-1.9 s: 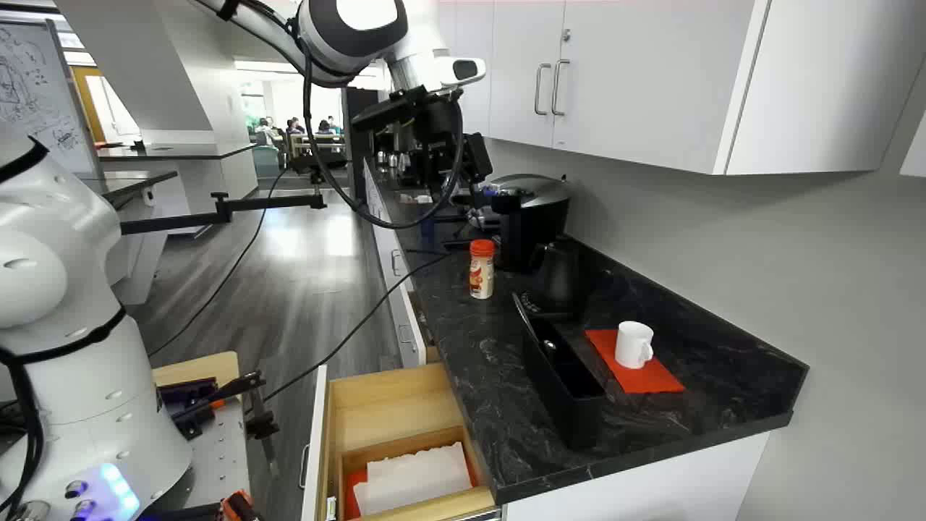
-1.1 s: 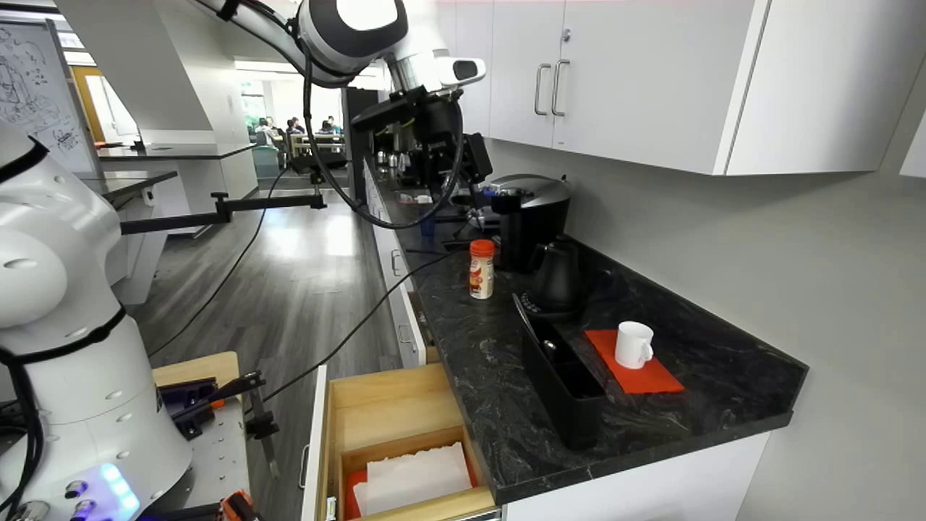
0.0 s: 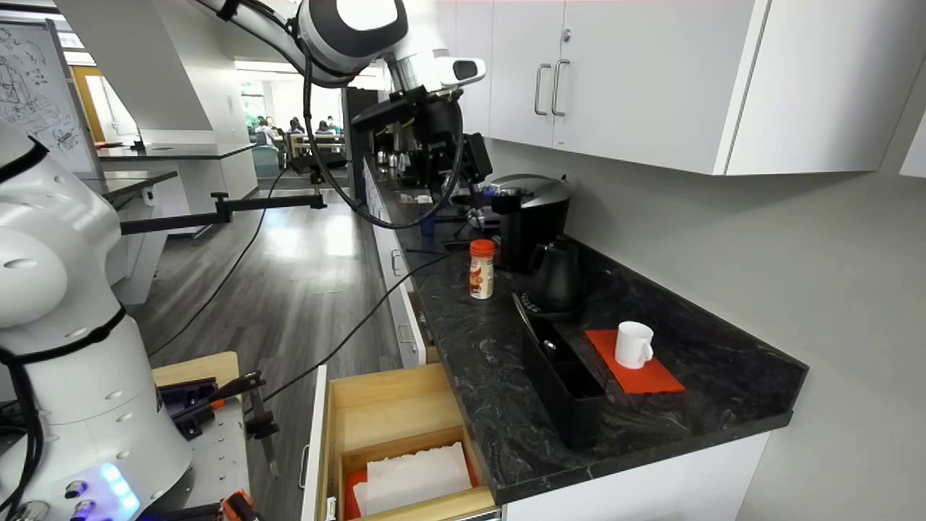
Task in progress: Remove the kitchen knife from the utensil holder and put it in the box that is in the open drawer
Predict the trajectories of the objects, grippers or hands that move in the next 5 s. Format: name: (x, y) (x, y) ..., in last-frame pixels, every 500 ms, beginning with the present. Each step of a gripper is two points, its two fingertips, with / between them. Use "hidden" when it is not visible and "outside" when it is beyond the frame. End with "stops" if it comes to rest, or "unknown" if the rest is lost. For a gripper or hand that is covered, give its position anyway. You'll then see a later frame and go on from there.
gripper: (481, 206)/(444, 209) (499, 222)/(462, 221) (559, 260)/(524, 252) (567, 292)/(541, 274) (552, 301)/(538, 281) (543, 306)/(539, 285) (510, 296)/(518, 277) (495, 292)/(507, 274) (506, 312)/(523, 293) (515, 337)/(538, 314) (519, 338)/(545, 313)

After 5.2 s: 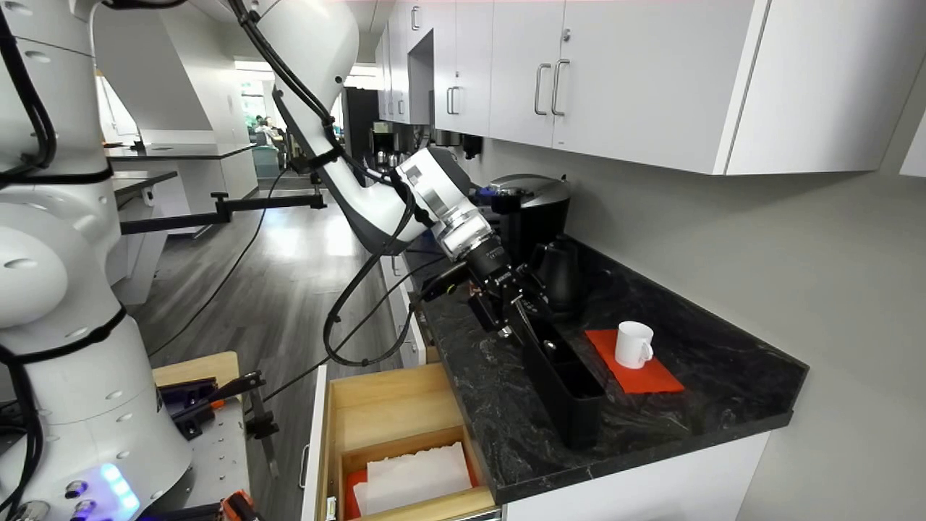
gripper: (522, 344)/(549, 319) (522, 344)/(548, 319) (524, 350)/(549, 327) (531, 371)/(563, 346) (548, 372)/(581, 344) (541, 367)/(573, 339) (536, 367)/(566, 339) (547, 368)/(563, 353) (560, 360)/(562, 358) (563, 360)/(565, 358) (568, 354)/(576, 348)

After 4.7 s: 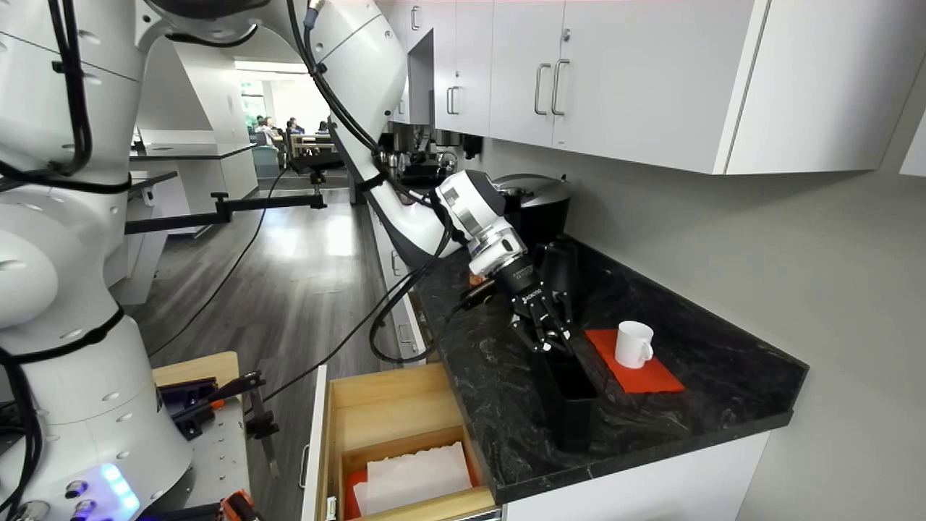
gripper: (567, 357)/(569, 355) (564, 356)/(578, 345) (546, 366)/(577, 344) (531, 356)/(563, 335) (528, 351)/(560, 331) (528, 353)/(560, 335) (539, 353)/(556, 344) (547, 348)/(549, 347) (544, 350)/(553, 346) (545, 348)/(567, 333) (543, 351)/(572, 331)

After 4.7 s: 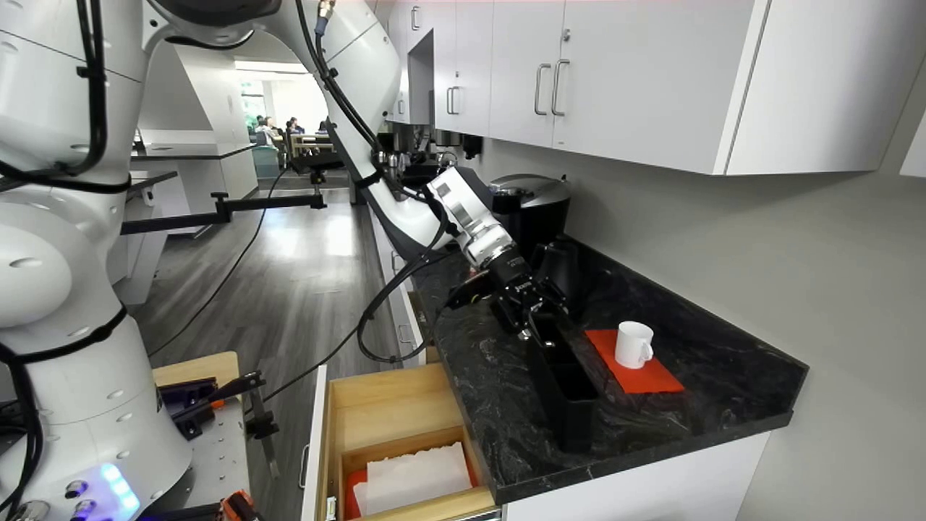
gripper: (542, 347)/(570, 329) (544, 354)/(572, 335) (555, 358)/(570, 348) (562, 353)/(567, 350) (561, 353)/(564, 351) (550, 354)/(567, 343) (530, 343)/(556, 325) (531, 348)/(557, 329) (517, 359)/(538, 342) (532, 348)/(535, 327) (545, 350)/(542, 327)

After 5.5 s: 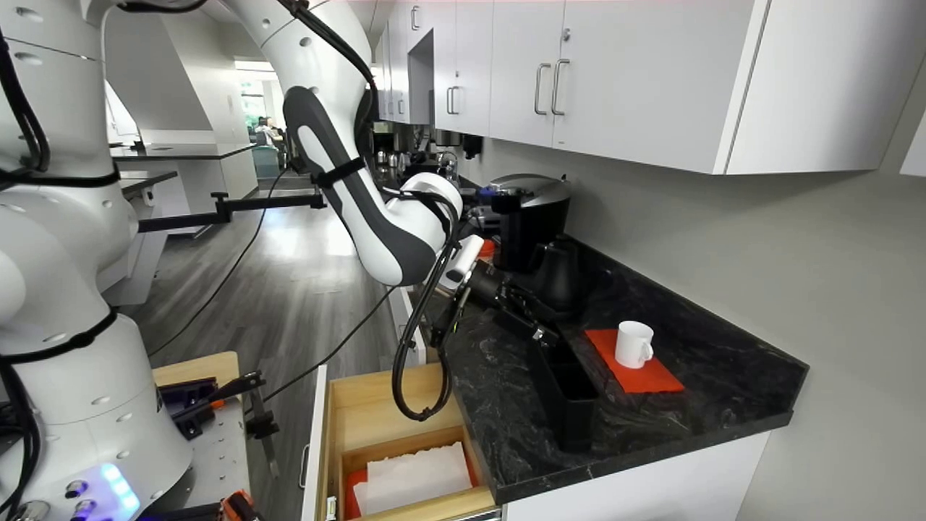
gripper: (553, 339)/(549, 317) (553, 356)/(551, 334) (517, 392)/(530, 363) (518, 359)/(530, 332) (524, 332)/(535, 306) (539, 343)/(551, 315) (555, 354)/(563, 325) (547, 386)/(559, 356) (544, 385)/(558, 357) (547, 373)/(559, 346) (556, 366)/(562, 352)

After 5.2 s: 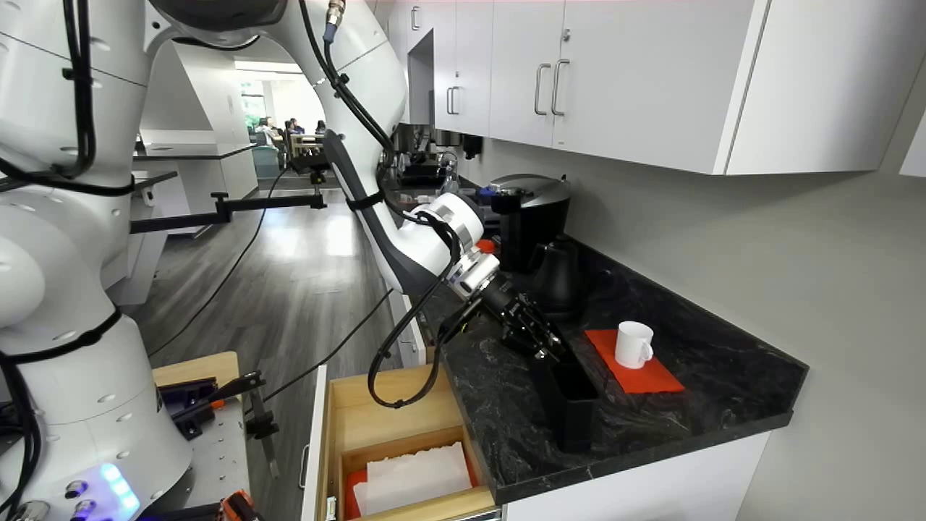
silver table knife: (546, 346) (553, 352) (556, 337) (560, 315) (566, 269) (528, 302) (491, 336) (459, 372) (452, 392) (452, 408) (446, 423)
gripper: (555, 362)/(559, 353) (556, 345)/(558, 341) (561, 330)/(563, 328) (566, 304)/(568, 302) (571, 253)/(573, 252) (551, 268)/(554, 268) (503, 321)/(506, 321) (473, 358)/(476, 358) (464, 383)/(466, 382) (467, 394)/(469, 393) (455, 421)/(456, 420)

